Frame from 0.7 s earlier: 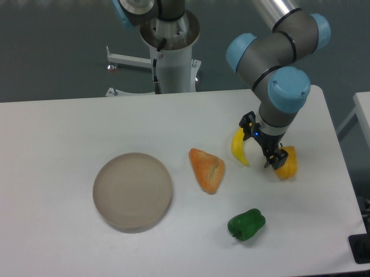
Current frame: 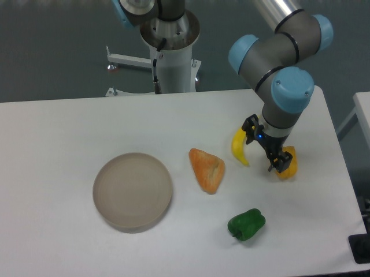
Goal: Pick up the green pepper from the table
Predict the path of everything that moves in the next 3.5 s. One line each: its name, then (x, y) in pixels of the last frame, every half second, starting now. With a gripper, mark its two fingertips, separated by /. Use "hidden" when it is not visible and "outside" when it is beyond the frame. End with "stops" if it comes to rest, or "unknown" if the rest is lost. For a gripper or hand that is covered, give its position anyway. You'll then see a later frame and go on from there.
green bell pepper: (246, 224) (246, 224) (246, 224) (246, 224) (248, 216) (250, 204) (270, 162) (269, 161)
gripper: (270, 167)/(249, 142) (278, 199)/(253, 177) (271, 223)/(243, 203) (262, 229)/(235, 208) (252, 230)/(233, 214) (253, 214)/(243, 207) (276, 164)/(268, 158) (276, 165)/(269, 157)

